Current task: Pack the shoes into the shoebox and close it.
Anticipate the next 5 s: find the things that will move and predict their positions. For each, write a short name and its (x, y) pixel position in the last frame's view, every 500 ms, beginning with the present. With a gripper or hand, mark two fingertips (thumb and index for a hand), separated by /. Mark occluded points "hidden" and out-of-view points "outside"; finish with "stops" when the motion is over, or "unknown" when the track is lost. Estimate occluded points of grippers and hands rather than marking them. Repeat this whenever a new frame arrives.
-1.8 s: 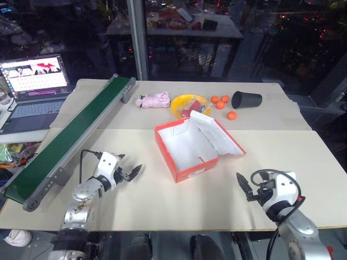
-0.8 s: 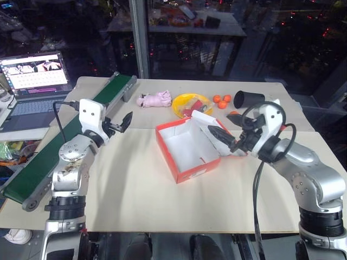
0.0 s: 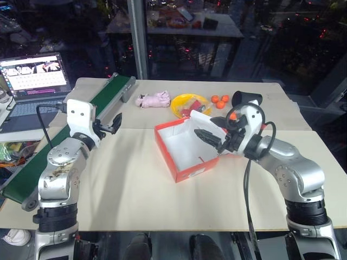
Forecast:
brown shoe with white laces: hidden (48, 53) (92, 63) (100, 81) (96, 96) (81, 111) (68, 126) (72, 122) (125, 102) (189, 79) (205, 76)
left gripper: (121, 113)/(97, 107) (120, 112)/(95, 107) (112, 113)/(87, 109) (96, 116)/(69, 113) (83, 115)/(56, 114) (75, 119)/(52, 116) (67, 133)/(50, 128) (70, 129)/(57, 123) (120, 108)/(109, 103) (180, 85)/(173, 82) (197, 83)/(188, 80)
right gripper: (194, 131)/(210, 119) (193, 132)/(208, 120) (185, 134)/(200, 122) (172, 137)/(184, 122) (164, 141)/(175, 124) (164, 145)/(174, 128) (167, 144)/(178, 127) (168, 142)/(181, 125) (182, 117)/(192, 106) (199, 86)/(205, 83) (207, 79)/(213, 77)
human hand: outside (40, 43)/(53, 35) (83, 46)/(94, 39) outside outside outside outside outside outside outside outside

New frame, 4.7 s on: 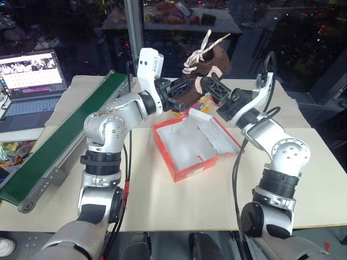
brown shoe with white laces: (202, 76) (207, 75) (198, 112) (191, 134) (191, 142) stops
brown shoe with white laces: hidden hidden hidden hidden hidden hidden (114, 75) (107, 82) (95, 96) (82, 109) (65, 125)
left gripper: (194, 82)/(187, 79) (200, 84)/(189, 82) (150, 86)/(129, 77) (155, 104)/(135, 95) (156, 111)/(135, 103) (142, 114)/(120, 108) (108, 122)/(85, 119) (87, 129)/(63, 127) (79, 130)/(56, 128) (71, 132)/(49, 129) (65, 142)/(44, 139)
right gripper: (202, 80)/(208, 79) (210, 79)/(216, 76) (200, 109)/(204, 106) (190, 129)/(194, 125) (185, 139)/(190, 131) (176, 140)/(185, 129) (171, 136)/(182, 123) (164, 140)/(177, 125) (159, 146)/(171, 129) (154, 151)/(166, 133) (158, 150)/(170, 132)
human hand: outside outside outside outside outside outside (91, 56)/(101, 44) (37, 45)/(49, 43) outside outside outside

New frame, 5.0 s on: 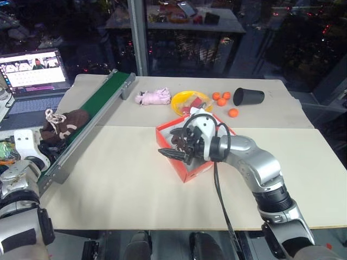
brown shoe with white laces: (65, 125) (88, 112) (148, 79) (177, 85) (185, 87) (190, 86) (204, 77) (194, 135) (186, 151) (178, 159) (184, 165)
red shoebox with hinged lid: (195, 144) (195, 144) (195, 144) (195, 144) (195, 144) (195, 144) (195, 144) (195, 144) (194, 145) (192, 149) (196, 153)
left gripper: (65, 142)/(44, 139) (83, 128)/(70, 122) (143, 99)/(131, 92) (168, 107)/(157, 100) (176, 108)/(164, 102) (180, 107)/(165, 100) (153, 119)/(136, 112) (144, 127)/(126, 121) (137, 136)/(119, 131) (133, 140)/(113, 136) (140, 142)/(121, 136)
right gripper: (158, 150)/(170, 132) (161, 146)/(173, 129) (184, 88)/(194, 92) (208, 69)/(210, 86) (200, 71)/(206, 83) (196, 79)/(205, 80) (210, 71)/(217, 69) (192, 128)/(198, 123) (184, 147)/(189, 141) (171, 160)/(177, 153) (175, 163)/(183, 155)

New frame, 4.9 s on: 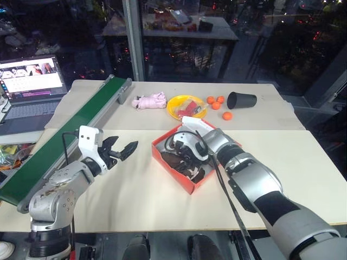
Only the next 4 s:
red shoebox with hinged lid: (196, 153) (199, 152) (198, 151) (197, 151) (197, 150) (195, 149) (188, 153) (191, 154) (191, 154)
left gripper: (138, 141)/(119, 136) (146, 145)/(129, 136) (160, 146)/(149, 131) (164, 144)/(156, 126) (162, 142)/(153, 124) (158, 141)/(148, 123) (158, 139)/(148, 122) (158, 143)/(146, 127) (158, 143)/(145, 129)
right gripper: (176, 169)/(184, 161) (172, 141)/(182, 131) (213, 141)/(221, 136) (240, 168)/(247, 169) (234, 164)/(240, 162) (226, 150)/(233, 148) (217, 144)/(224, 144) (189, 155)/(197, 153) (207, 142)/(215, 138)

